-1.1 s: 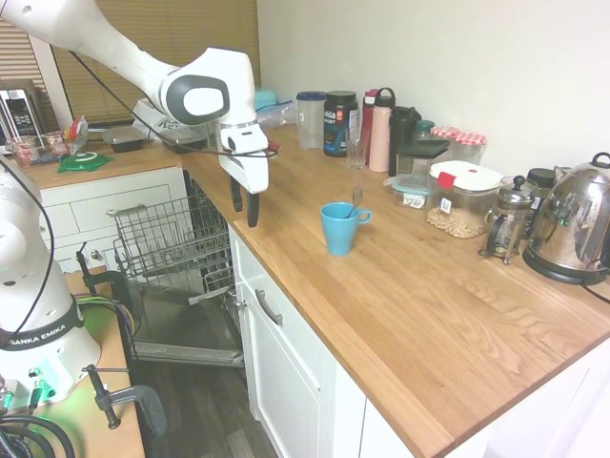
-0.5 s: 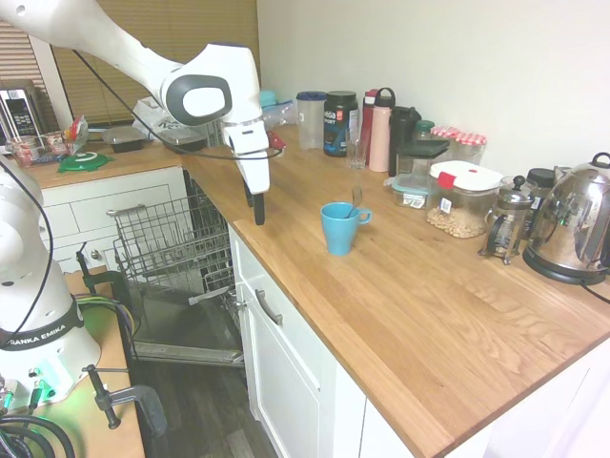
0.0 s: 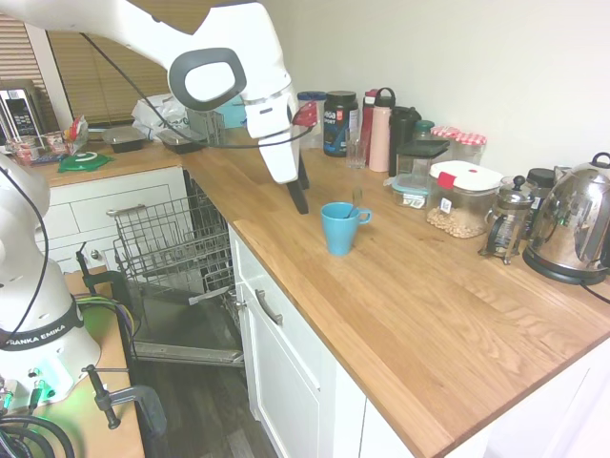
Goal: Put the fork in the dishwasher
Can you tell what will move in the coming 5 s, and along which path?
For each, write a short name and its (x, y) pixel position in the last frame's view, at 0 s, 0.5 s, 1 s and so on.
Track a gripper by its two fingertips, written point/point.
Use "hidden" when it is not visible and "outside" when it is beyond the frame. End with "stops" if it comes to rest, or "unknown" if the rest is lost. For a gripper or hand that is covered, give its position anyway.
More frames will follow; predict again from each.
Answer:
metal fork: (349, 216) (349, 216) (351, 216) (351, 217) (352, 218) (351, 216) (336, 182) (288, 156) (216, 165) (180, 182) (169, 209)
gripper: (307, 210)/(309, 189) (360, 209)/(364, 188) (362, 220)/(368, 197) (360, 215)/(364, 198) (364, 219)/(367, 210) (364, 209)/(364, 209) (354, 176)/(354, 176) (282, 104)/(282, 104) (208, 137)/(208, 137) (189, 171)/(189, 171) (177, 200)/(177, 200)

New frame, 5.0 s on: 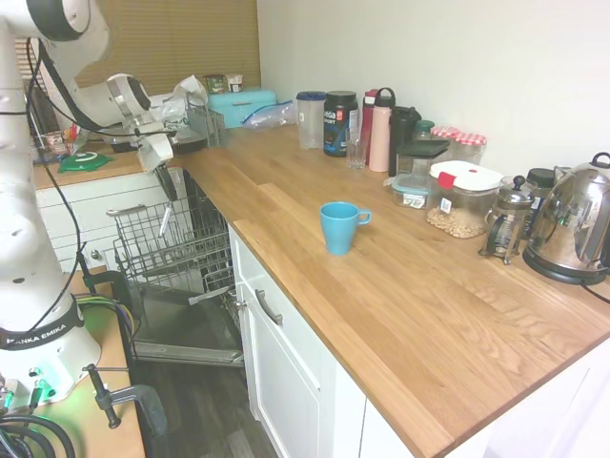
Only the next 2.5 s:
metal fork: (169, 209) (150, 211) (146, 200) (166, 196) (169, 204) (172, 209)
gripper: (177, 200)/(177, 200) (158, 207)/(158, 207) (153, 189)/(153, 189) (177, 197)/(177, 197) (180, 205)/(180, 205) (182, 204)/(181, 204)

